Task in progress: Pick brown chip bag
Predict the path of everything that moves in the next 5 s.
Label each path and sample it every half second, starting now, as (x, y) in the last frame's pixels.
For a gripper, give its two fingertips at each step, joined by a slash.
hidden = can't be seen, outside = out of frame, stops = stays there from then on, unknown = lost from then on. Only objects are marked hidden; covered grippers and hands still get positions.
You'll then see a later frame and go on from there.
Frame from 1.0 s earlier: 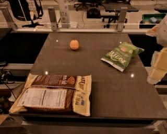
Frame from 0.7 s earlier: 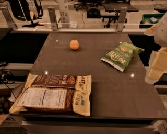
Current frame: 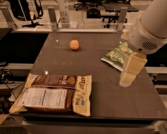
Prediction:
brown chip bag: (54, 94) (54, 94) (54, 94) (54, 94) (54, 94) (54, 94) (53, 92) (54, 88) (57, 82) (59, 75) (60, 68)
robot gripper: (124, 86)/(122, 37) (104, 95)/(104, 48) (89, 102)/(91, 57) (76, 107)/(80, 64) (70, 110)/(75, 69) (68, 112)/(72, 73) (67, 110)/(71, 77) (68, 103)/(71, 84) (71, 94)/(72, 86) (73, 85)/(75, 77) (76, 75)/(77, 68)

